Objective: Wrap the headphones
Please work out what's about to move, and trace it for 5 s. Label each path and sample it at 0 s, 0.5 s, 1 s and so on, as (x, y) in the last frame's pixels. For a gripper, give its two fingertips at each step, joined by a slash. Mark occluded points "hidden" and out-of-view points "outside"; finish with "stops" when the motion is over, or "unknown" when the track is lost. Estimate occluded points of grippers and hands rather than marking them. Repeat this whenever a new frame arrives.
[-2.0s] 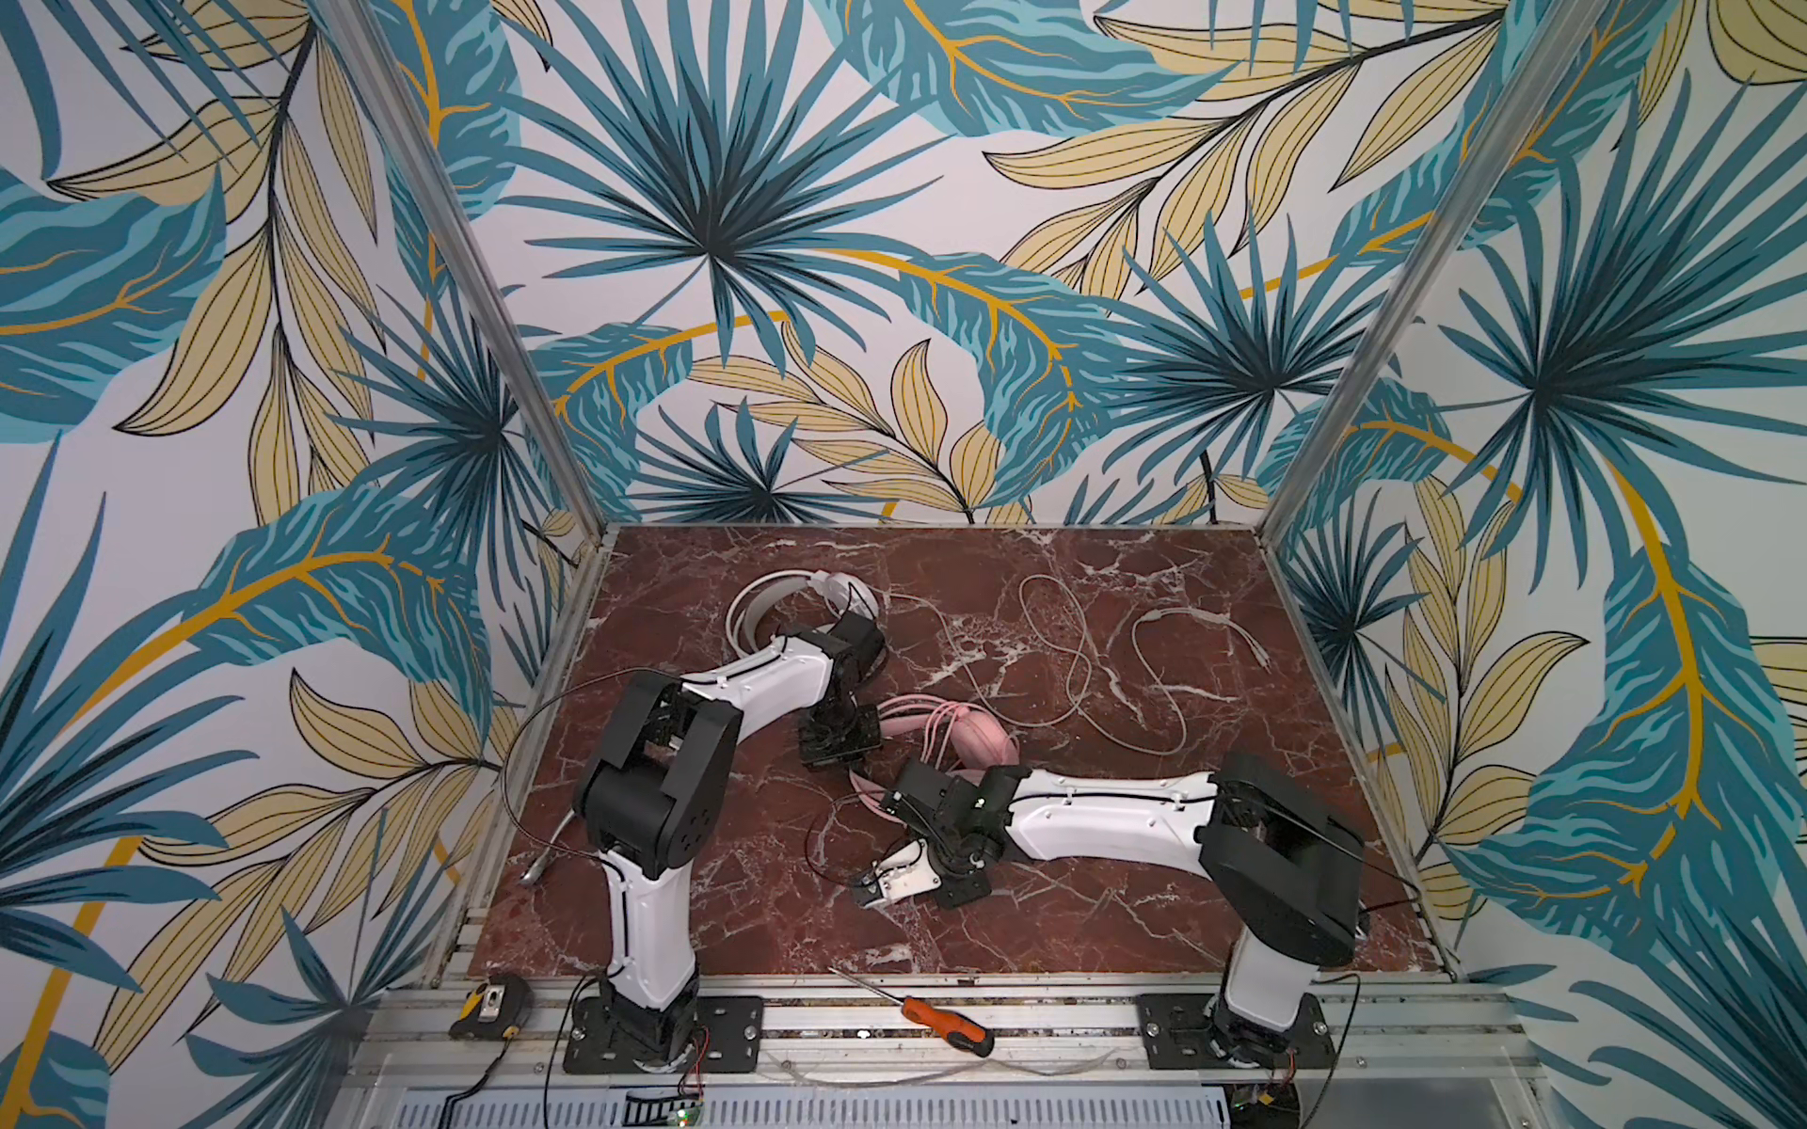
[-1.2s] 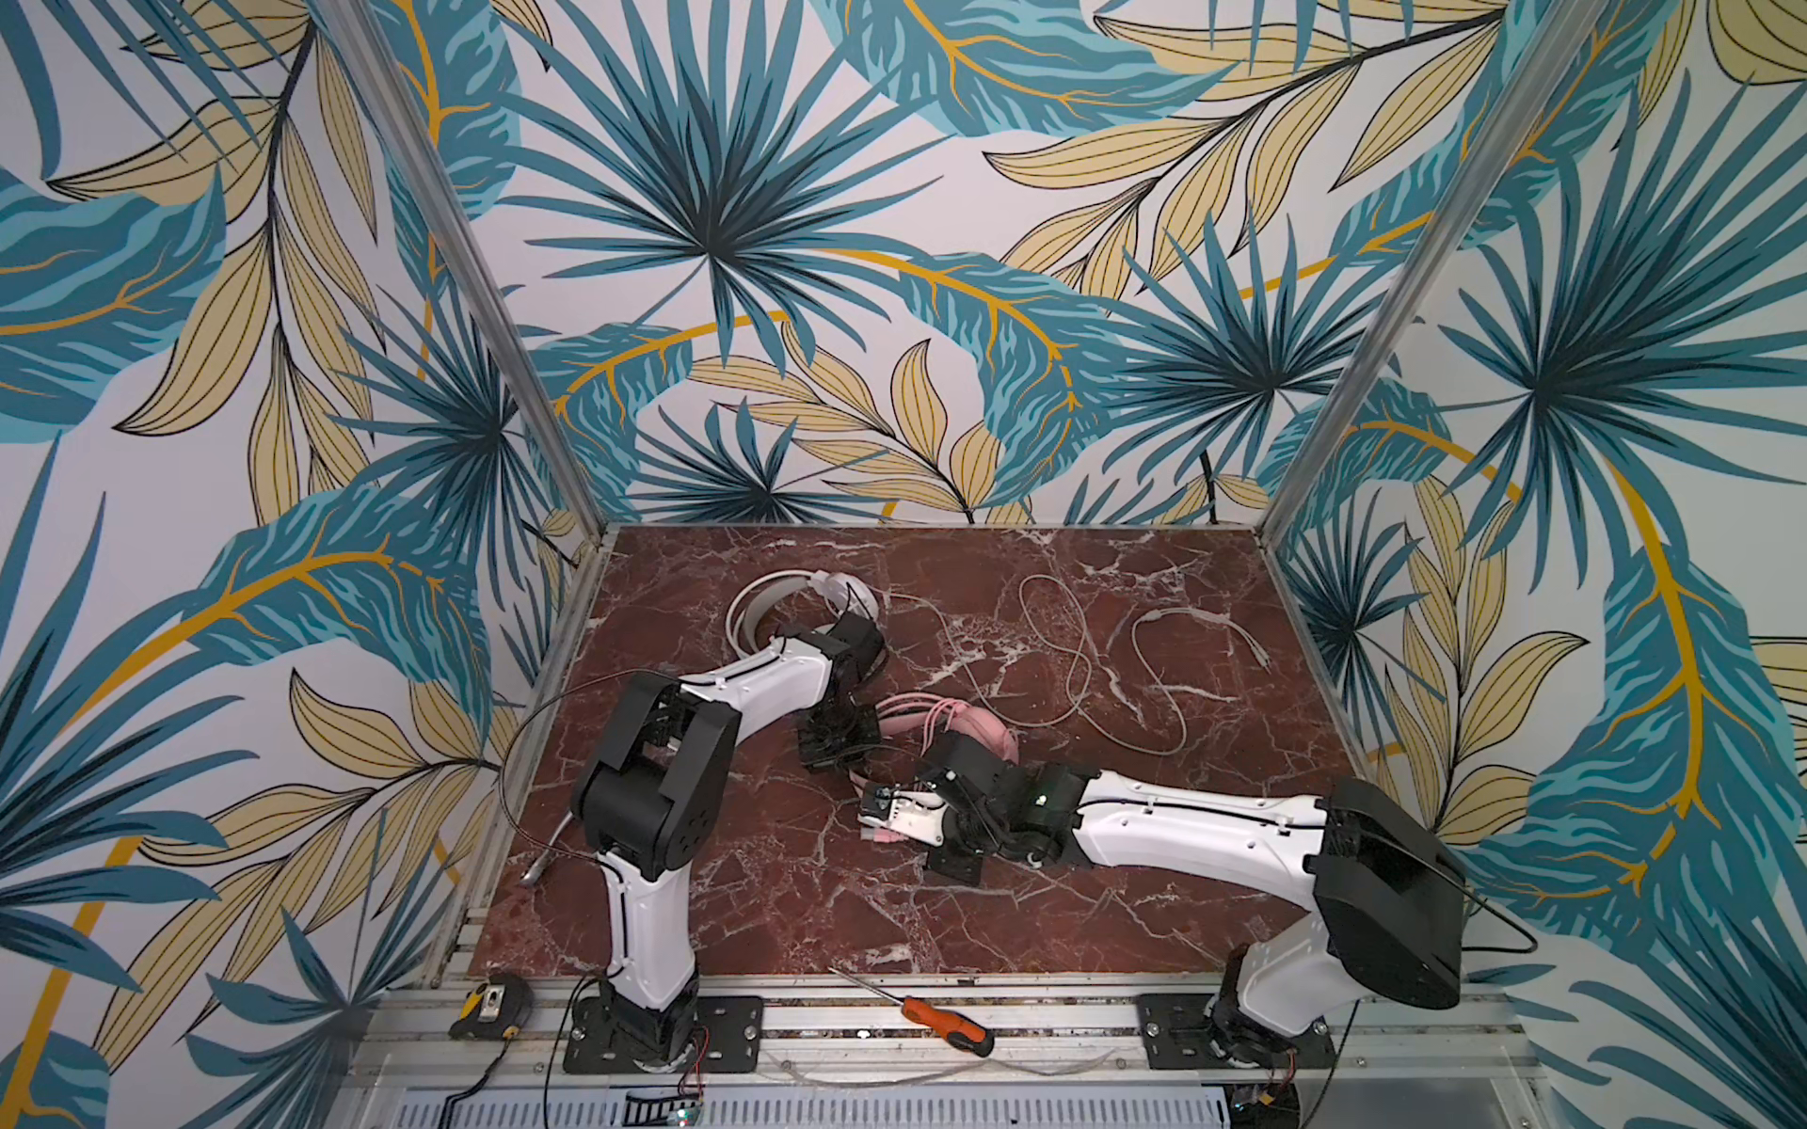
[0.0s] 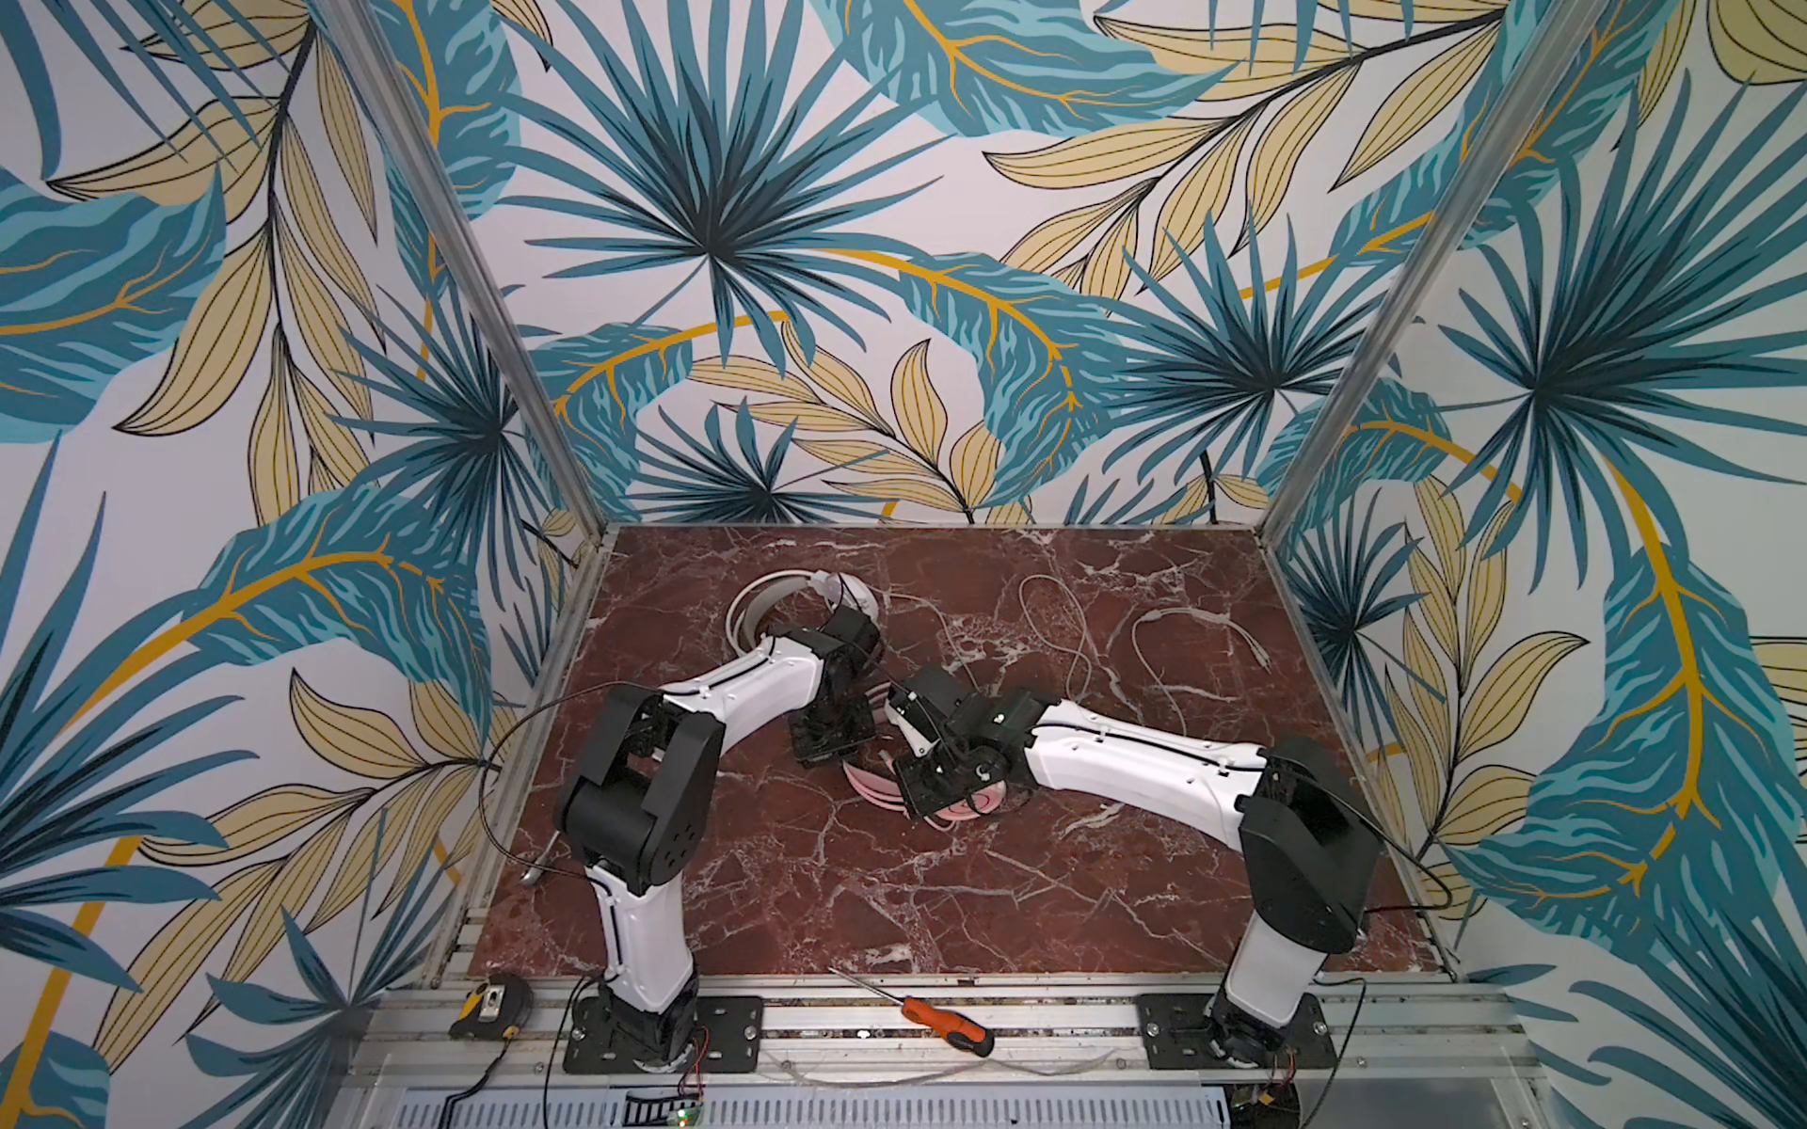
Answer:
pink headphones: (923, 759) (917, 765) (911, 771) (904, 777) (889, 781) (878, 785) stops
left gripper: (847, 762)/(855, 751) (838, 774)/(847, 763) (829, 786)/(839, 775) (818, 797)/(830, 786) (802, 803)/(813, 792) (787, 804)/(802, 795) (775, 801)/(804, 793) (761, 793)/(819, 780) (751, 774)/(840, 752) (740, 756)/(813, 733) (754, 780)/(815, 762)
right gripper: (909, 807)/(920, 816) (903, 779)/(913, 791) (897, 751)/(906, 765) (901, 725)/(909, 744) (943, 706)/(951, 738) (955, 703)/(965, 738) (957, 703)/(968, 739) (957, 703)/(968, 739) (957, 707)/(970, 743) (959, 724)/(978, 759) (966, 737)/(987, 771)

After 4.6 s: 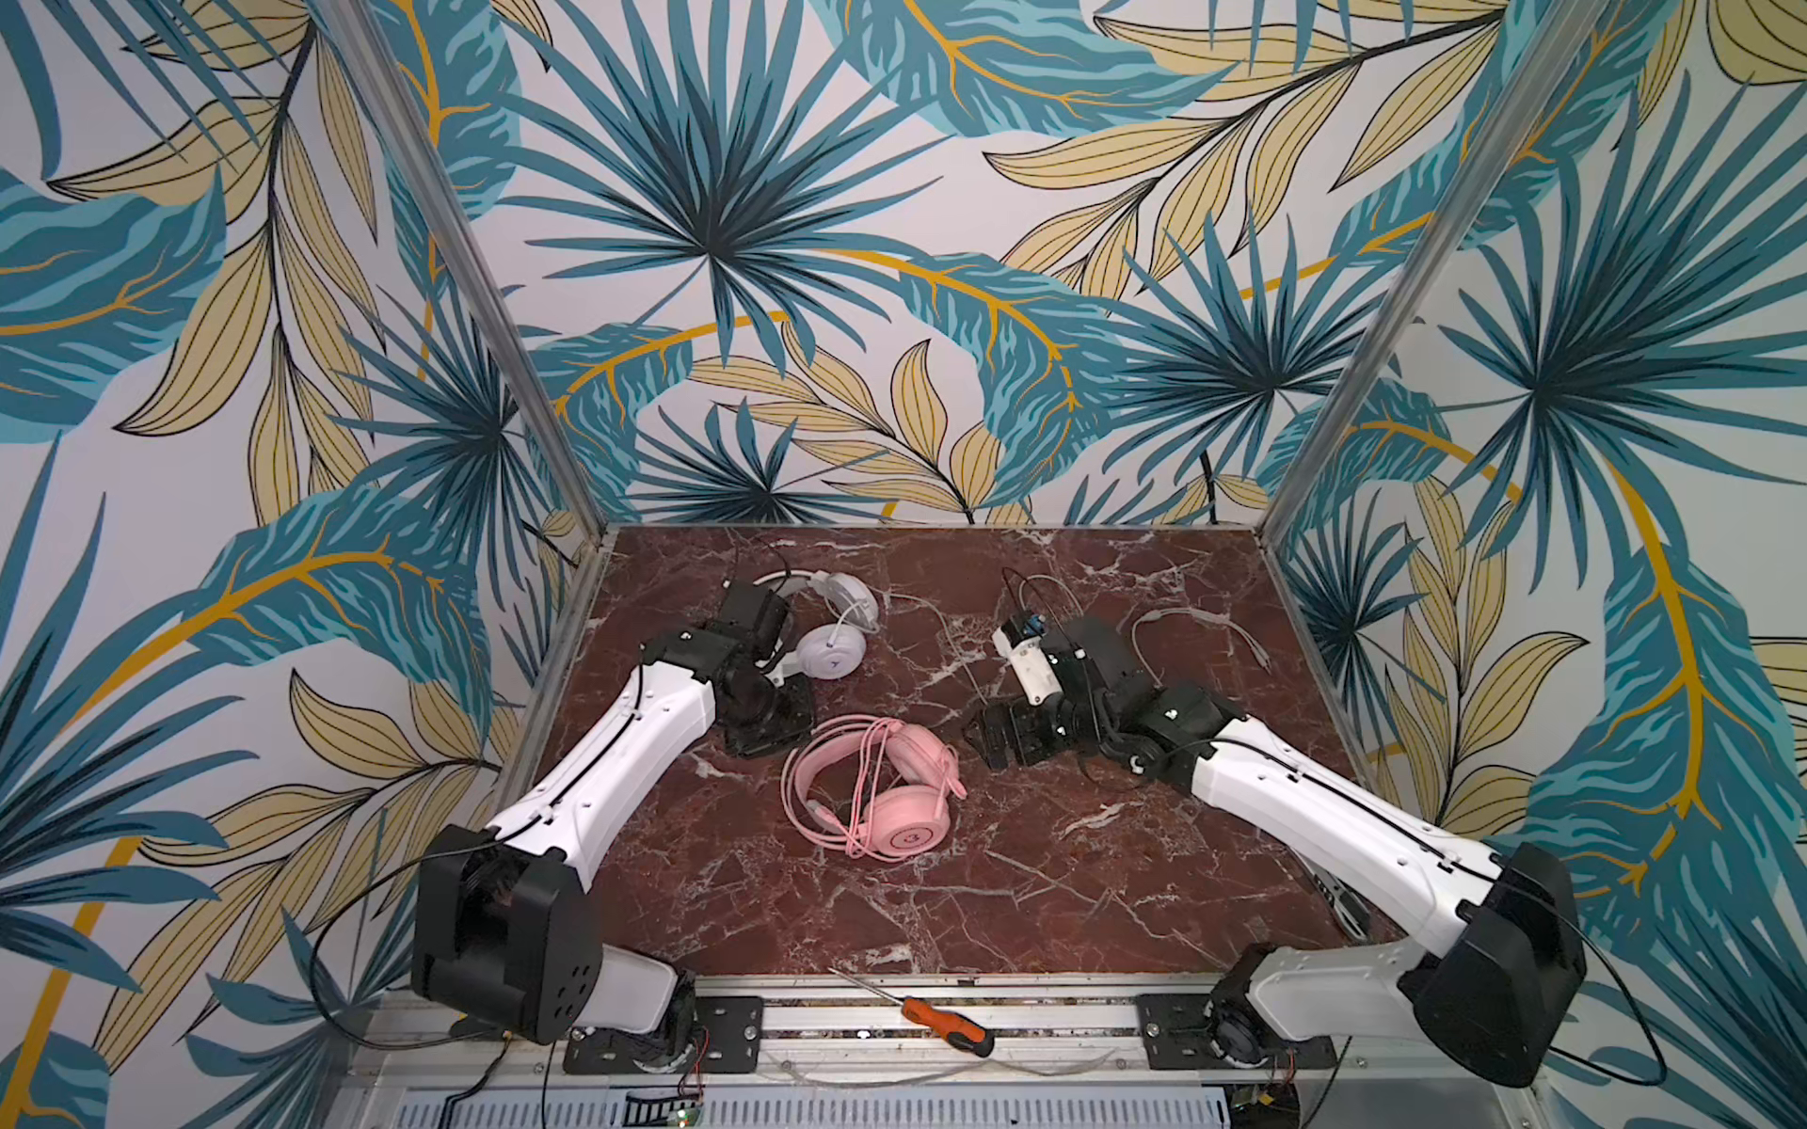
left gripper: (737, 754)/(805, 731) (759, 787)/(817, 770) (779, 811)/(829, 800) (778, 797)/(831, 785) (767, 799)/(824, 787) (769, 817)/(821, 809) (775, 812)/(827, 802) (779, 806)/(831, 797) (782, 802)/(834, 791) (782, 779)/(841, 762) (759, 666)/(793, 635)

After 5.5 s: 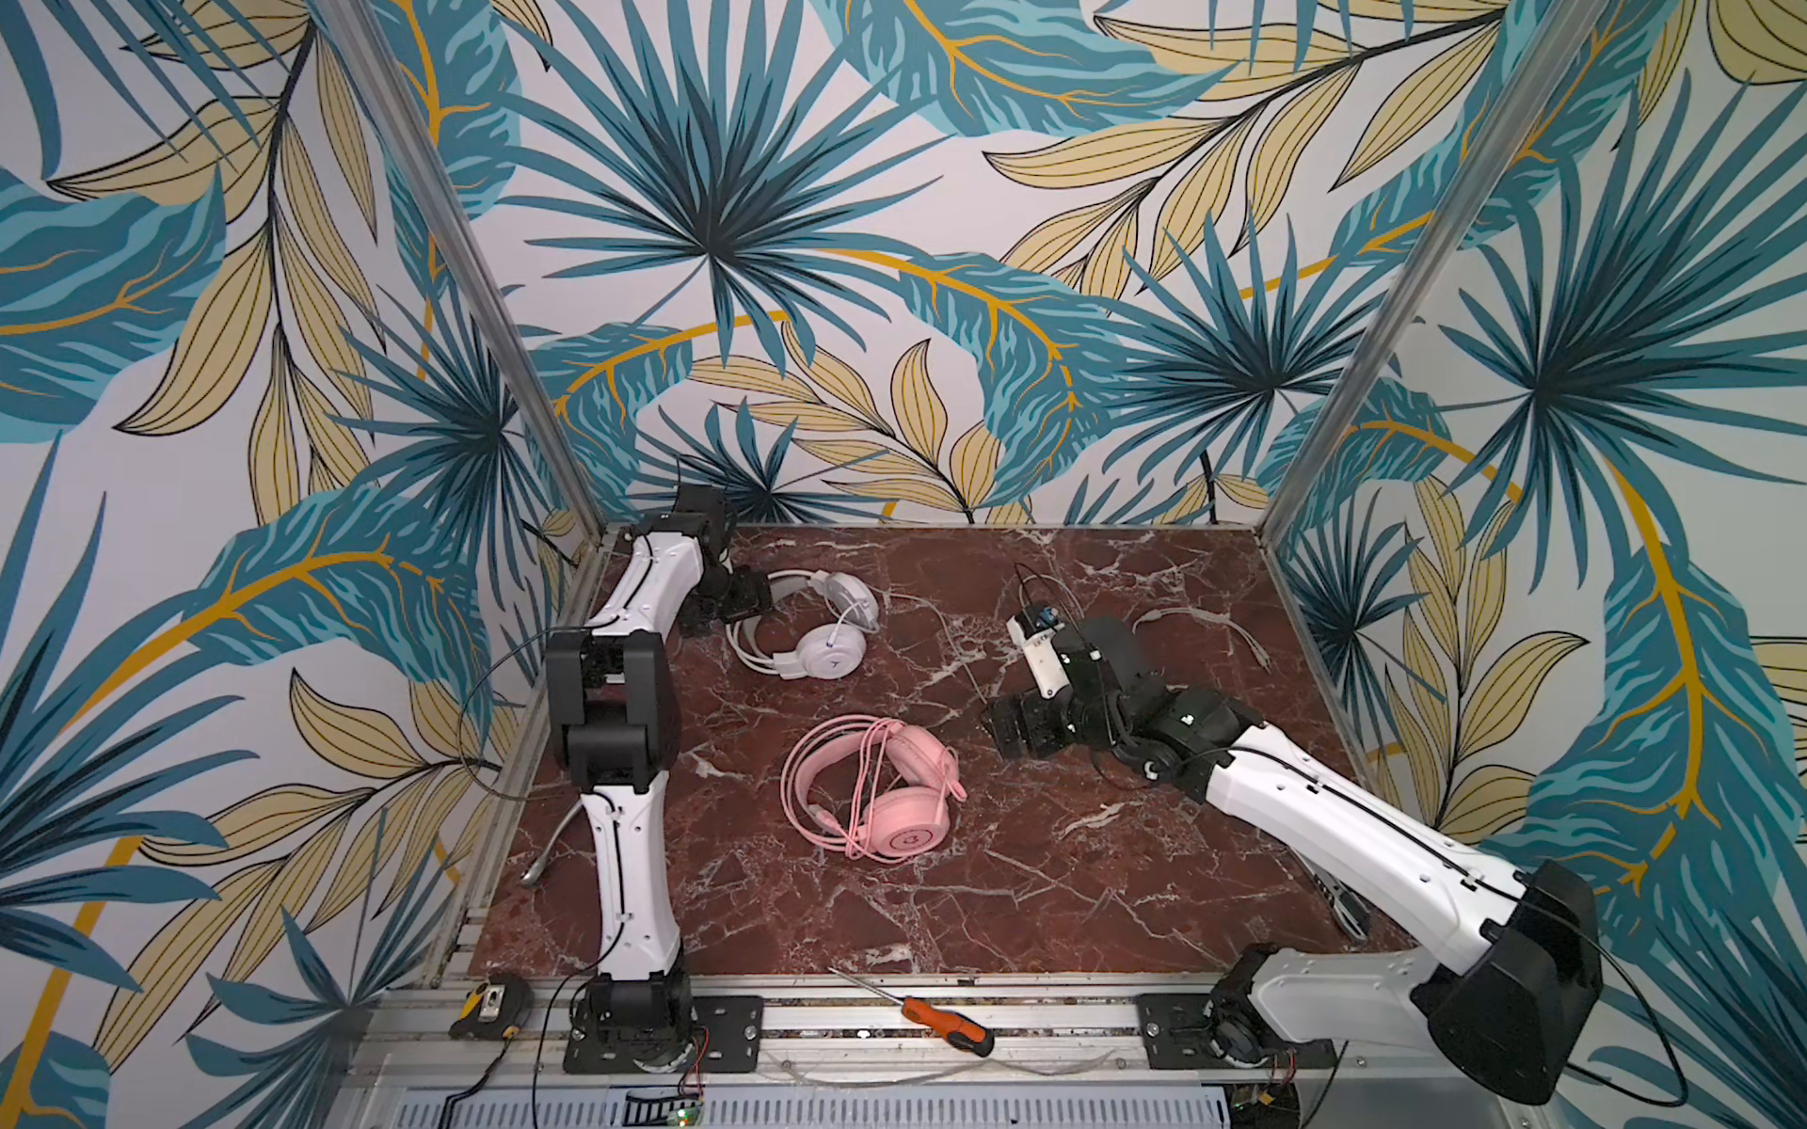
white headphones: (805, 624) (809, 622) (823, 614) (872, 583) (905, 567) (911, 560) (914, 545) (911, 524) stops
left gripper: (740, 627)/(768, 598) (740, 625)/(762, 603) (748, 618)/(765, 601) (789, 587)/(802, 570) (817, 565)/(826, 548) (824, 566)/(832, 549) (827, 562)/(835, 545) (823, 550)/(832, 533) stops
right gripper: (982, 714)/(999, 754) (989, 713)/(1004, 750) (1007, 712)/(1021, 749) (1060, 711)/(1072, 750) (1038, 699)/(1050, 733) (978, 696)/(992, 721) (963, 698)/(977, 719) (966, 711)/(977, 728) (960, 706)/(969, 720) (932, 683)/(941, 697) (948, 681)/(957, 695)

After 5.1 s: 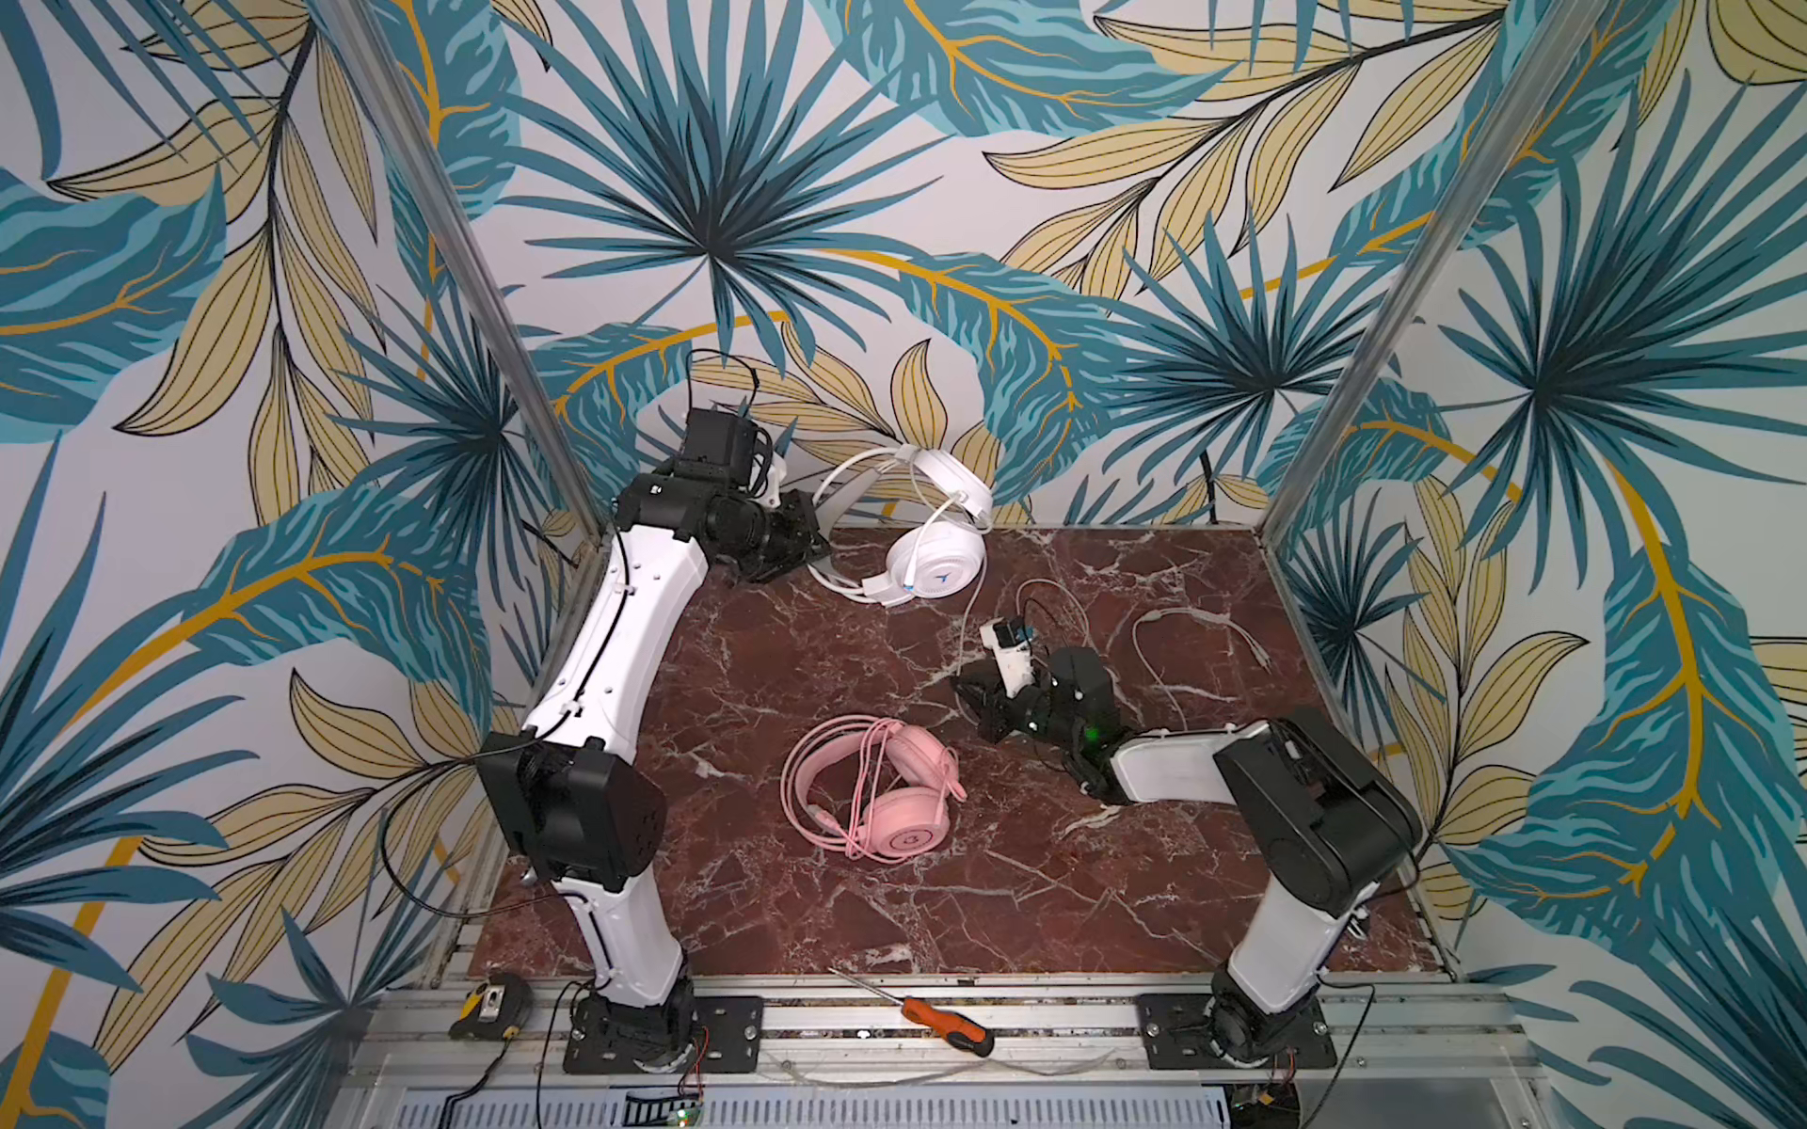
white headphones: (901, 525) (887, 525) (898, 567) (903, 612) (906, 624) (906, 627) (902, 647) (905, 660) (923, 675) (937, 689) (940, 689)
left gripper: (813, 553)/(822, 536) (796, 559)/(805, 542) (810, 590)/(822, 573) (822, 621)/(833, 607) (824, 627)/(836, 612) (824, 629)/(836, 615) (822, 645)/(833, 633) (822, 653)/(836, 641) (836, 656)/(850, 645) (853, 663)/(867, 652) (853, 659)/(867, 647)
right gripper: (952, 680)/(960, 694) (982, 697)/(991, 708) (980, 714)/(988, 725) (968, 692)/(980, 703) (952, 734)/(963, 739) (937, 742)/(949, 748) (931, 704)/(942, 712) (955, 664)/(966, 673) (967, 629)/(977, 638) (957, 601)/(966, 612) (976, 612)/(984, 624)

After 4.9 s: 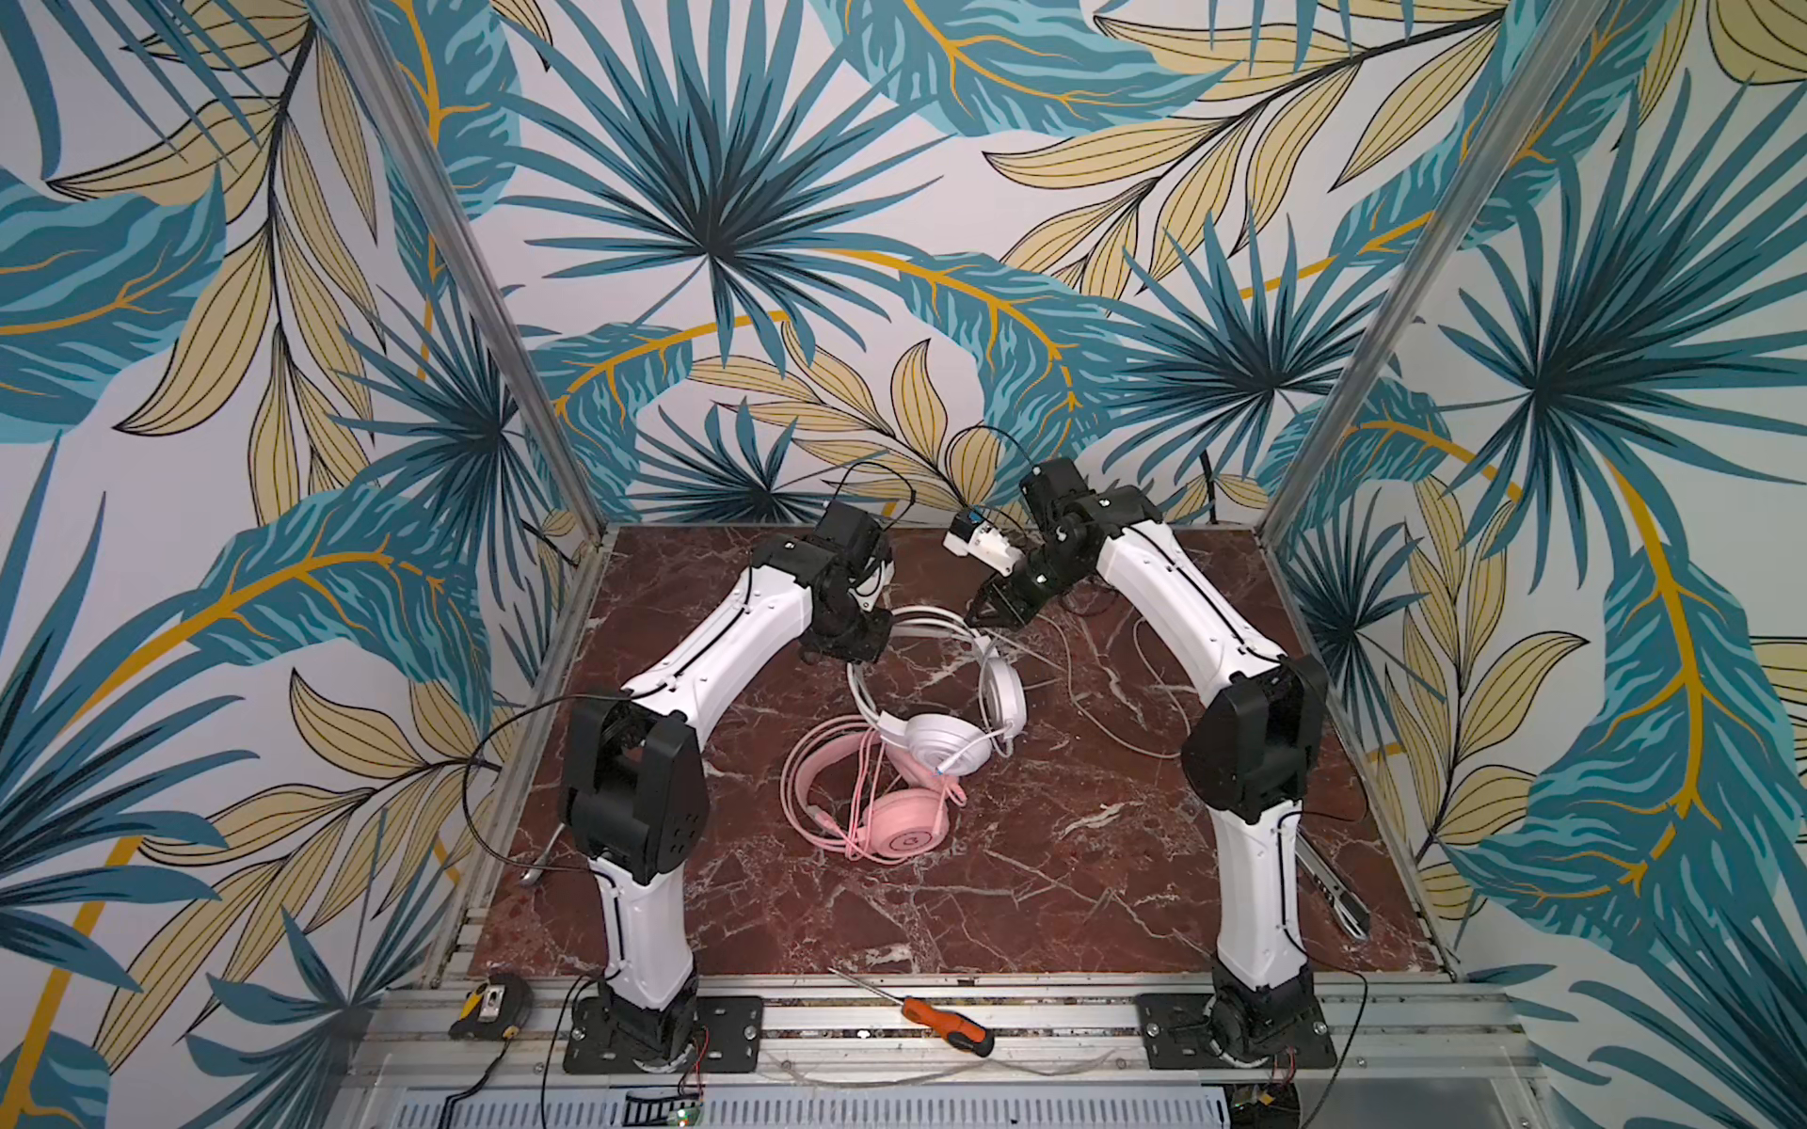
white headphones: (940, 692) (937, 680) (939, 670) (946, 647) (952, 609) (938, 551) (923, 535) (930, 566) (941, 594) (953, 619) (966, 644)
left gripper: (853, 660)/(867, 649) (853, 652)/(867, 638) (855, 644)/(867, 630) (862, 629)/(873, 615) (867, 606)/(878, 592) (850, 579)/(859, 565) (836, 580)/(847, 566) (845, 602)/(856, 588) (859, 621)/(871, 607) (873, 626)/(886, 613) (887, 631)/(901, 620)
right gripper: (968, 612)/(977, 624) (1008, 612)/(1014, 624) (1032, 637)/(1038, 648) (1036, 651)/(1041, 662) (1025, 658)/(1031, 669) (1011, 672)/(1017, 683) (1007, 715)/(1016, 725) (1020, 725)/(1030, 732) (1022, 724)/(1034, 729) (1027, 696)/(1039, 702) (1032, 669)/(1044, 674)

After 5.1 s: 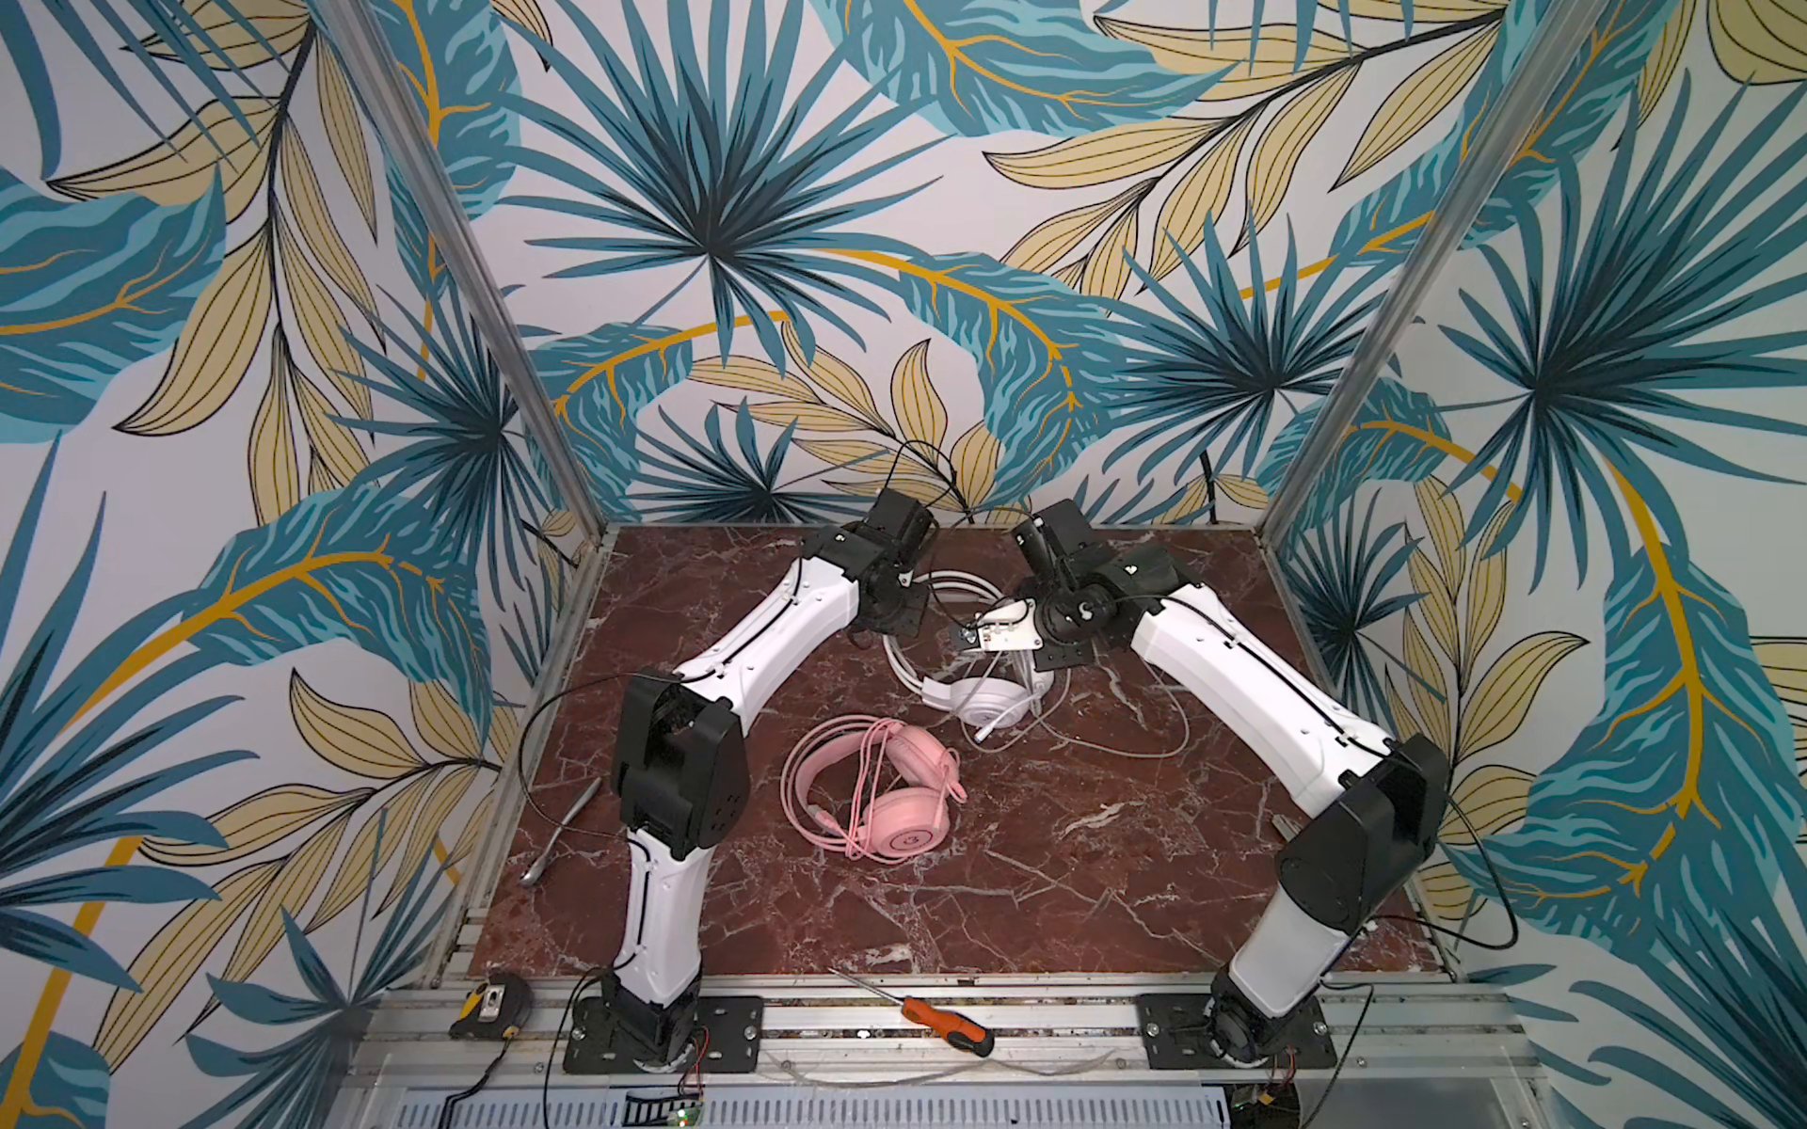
white headphones: (968, 649) (977, 658) (976, 669) (974, 651) (976, 620) (977, 588) (979, 581) (977, 581) (963, 568) (940, 575) (915, 588)
left gripper: (889, 632)/(903, 621) (896, 637)/(910, 625) (897, 641)/(911, 629) (892, 629)/(906, 615) (891, 612)/(903, 598) (890, 596)/(901, 582) (892, 595)/(903, 581) (890, 593)/(901, 579) (878, 588)/(889, 574) (858, 599)/(869, 585) (836, 614)/(847, 600)
right gripper: (1033, 663)/(1045, 669) (1030, 624)/(1041, 630) (1045, 603)/(1053, 612) (1056, 619)/(1065, 631) (1059, 653)/(1067, 669) (1061, 688)/(1070, 707) (1075, 730)/(1095, 741) (1076, 737)/(1094, 746) (1083, 755)/(1095, 761) (1075, 748)/(1085, 755) (1063, 734)/(1072, 743)

